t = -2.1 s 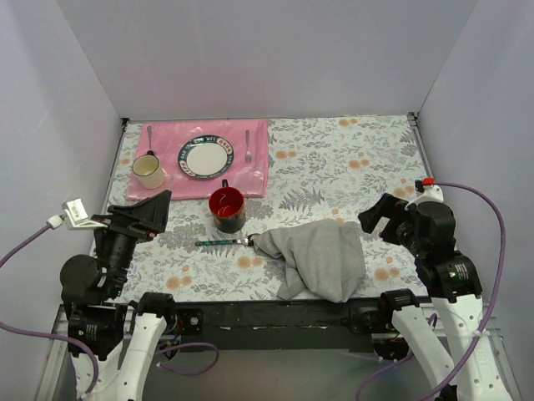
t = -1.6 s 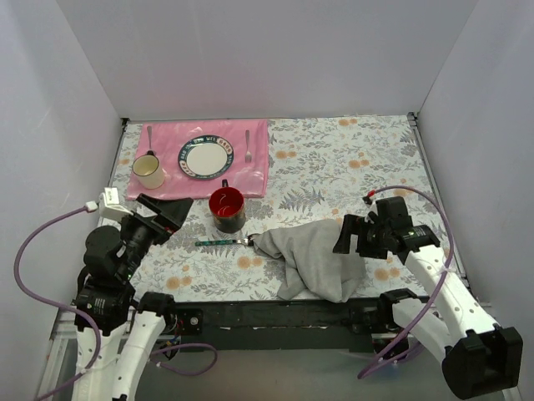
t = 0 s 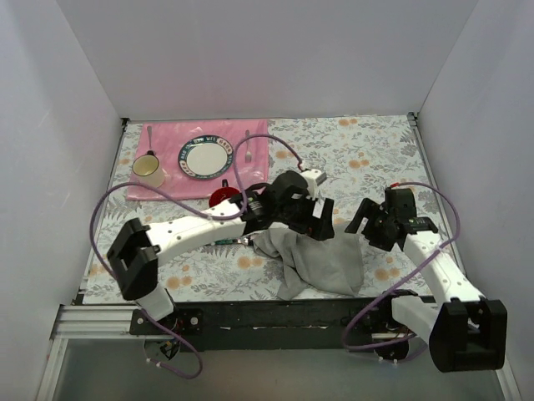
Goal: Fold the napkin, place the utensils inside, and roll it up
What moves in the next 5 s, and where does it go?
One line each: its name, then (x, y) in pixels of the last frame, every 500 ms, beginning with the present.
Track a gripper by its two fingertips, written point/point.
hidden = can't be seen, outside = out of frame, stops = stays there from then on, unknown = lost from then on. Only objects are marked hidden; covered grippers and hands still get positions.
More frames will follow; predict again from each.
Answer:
gray cloth napkin: (315, 256) (315, 256) (315, 256) (315, 256) (315, 256) (311, 244) (315, 235) (315, 232) (311, 223) (330, 158) (333, 190)
robot's left gripper: (308, 223)/(334, 233) (313, 225)/(332, 234) (304, 223)/(329, 235) (299, 215)/(327, 227) (305, 226)/(321, 234) (319, 190)/(321, 190) (312, 212)/(314, 213) (309, 220)/(310, 220) (305, 203)/(306, 203) (310, 110)/(311, 109) (288, 151)/(303, 146)
robot's right gripper: (347, 230)/(368, 242) (348, 223)/(366, 229) (340, 229)/(357, 231) (346, 231)/(353, 232) (349, 232)/(349, 232) (361, 196)/(361, 196) (334, 216)/(358, 219) (340, 216)/(365, 218) (354, 209)/(354, 209) (395, 130)/(395, 130) (377, 214)/(390, 219)

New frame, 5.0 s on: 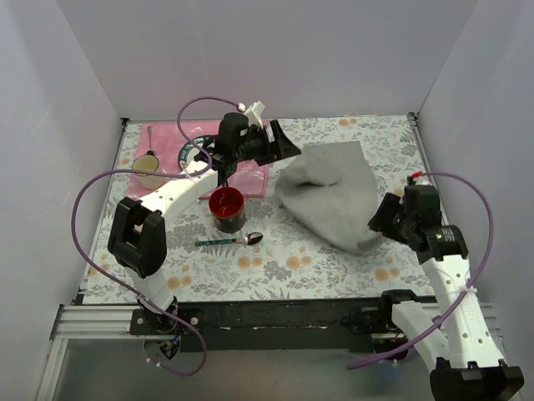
gray cloth napkin: (333, 193) (335, 202) (336, 202) (340, 201) (372, 208) (380, 211) (375, 207) (369, 201) stops
robot's left gripper: (284, 156)/(300, 151) (285, 171)/(305, 175) (305, 183)/(320, 187) (302, 188)/(318, 192) (302, 178)/(318, 183) (295, 181)/(312, 185) (293, 184)/(310, 188) (285, 186)/(303, 189) (278, 189)/(296, 191) stops
robot's right gripper: (371, 222)/(387, 228) (353, 214)/(373, 222) (347, 198)/(356, 201) (364, 195)/(373, 199) (391, 204)/(407, 214) (366, 190)/(387, 200) (374, 185)/(374, 185) (323, 124)/(330, 125) (346, 158)/(361, 161) (363, 178)/(373, 180) (363, 180)/(370, 181)

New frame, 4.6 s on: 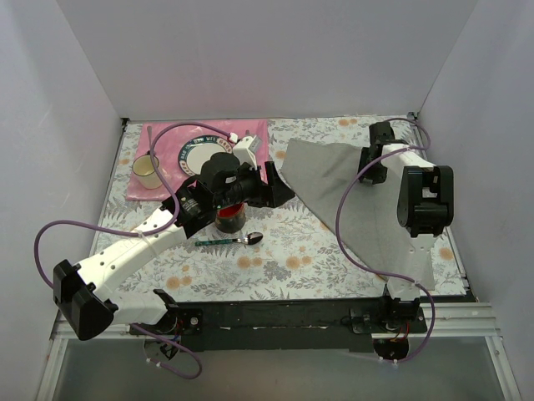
gray cloth napkin: (369, 201) (369, 201) (369, 201) (365, 204) (357, 210) (352, 214) (354, 211) (356, 207) stops
robot's left gripper: (276, 191)/(295, 193) (276, 191)/(295, 193) (276, 192)/(295, 194) (272, 195)/(292, 198) (267, 194)/(289, 198) (287, 227)/(301, 232) (297, 255)/(304, 258) (293, 253)/(300, 257) (292, 247)/(301, 252) (312, 199)/(321, 200) (305, 188)/(313, 188)
robot's right gripper: (362, 180)/(373, 182) (364, 180)/(367, 180) (364, 182)/(364, 182) (330, 223)/(330, 223) (287, 249)/(305, 247) (347, 201)/(366, 206) (355, 206)/(372, 210) (365, 191)/(381, 197) (369, 193)/(388, 199) (362, 227)/(376, 231) (347, 234)/(356, 236)

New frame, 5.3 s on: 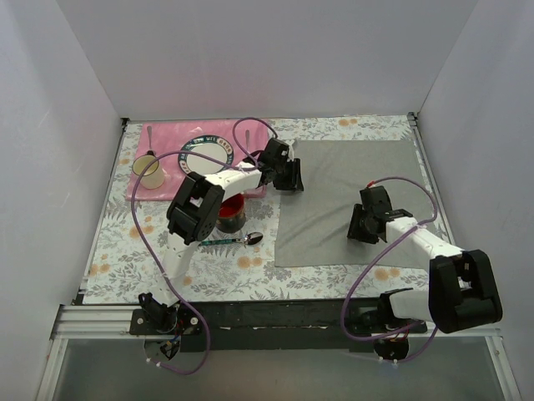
robot's left gripper: (295, 190)/(303, 190) (302, 189)/(310, 190) (301, 244)/(310, 248) (294, 249)/(304, 253) (300, 249)/(311, 252) (294, 259)/(306, 262) (296, 218)/(314, 223) (263, 196)/(286, 199) (255, 201)/(281, 204) (248, 199)/(275, 200) (222, 192)/(248, 189)
robot's right gripper: (350, 236)/(360, 238) (377, 225)/(394, 233) (392, 241)/(402, 249) (395, 239)/(404, 246) (368, 237)/(378, 242) (375, 238)/(384, 244) (345, 235)/(358, 238) (308, 251)/(315, 250) (292, 262)/(299, 260) (284, 263)/(295, 256) (275, 273)/(283, 265)

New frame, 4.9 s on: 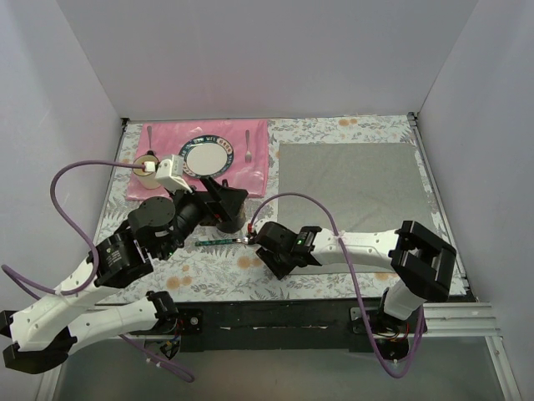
gray cloth napkin: (354, 208) (354, 208) (354, 208) (356, 207) (368, 198) (374, 192) stops
robot's left gripper: (221, 192)/(248, 189) (224, 195)/(251, 193) (224, 196)/(251, 193) (231, 197)/(258, 196) (249, 203)/(277, 206) (265, 204)/(292, 209) (269, 204)/(295, 208) (270, 204)/(296, 208) (270, 205)/(296, 208) stops
robot's right gripper: (275, 272)/(282, 265) (274, 274)/(281, 267) (276, 271)/(278, 269) (295, 244)/(295, 244) (368, 177)/(368, 177) (399, 155)/(399, 155) (404, 148)/(404, 148) (408, 147)/(408, 147) stops

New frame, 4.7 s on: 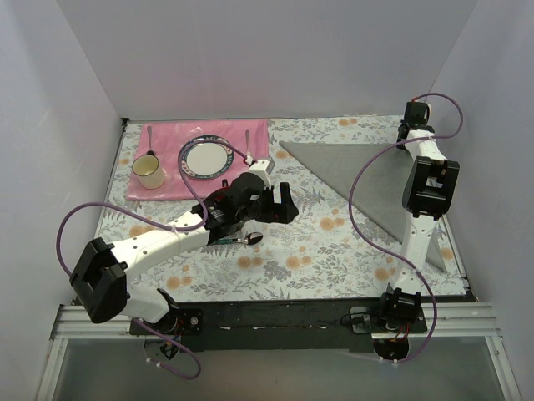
robot's left gripper: (272, 208)/(298, 210) (274, 207)/(299, 209) (277, 207)/(302, 209) (277, 201)/(301, 200) (297, 164)/(308, 162) (311, 159)/(315, 159) (295, 156)/(300, 156) (297, 157)/(302, 156) (327, 179)/(333, 179) (342, 188)/(348, 189) (341, 185)/(347, 186)
robot's right gripper: (409, 148)/(409, 148) (410, 145)/(410, 145) (408, 144)/(410, 145) (395, 157)/(410, 161) (378, 167)/(395, 170) (350, 183)/(361, 184) (353, 205)/(360, 207) (382, 209)/(391, 212) (406, 241)/(412, 246) (432, 252)/(435, 256) (435, 264)/(437, 268)

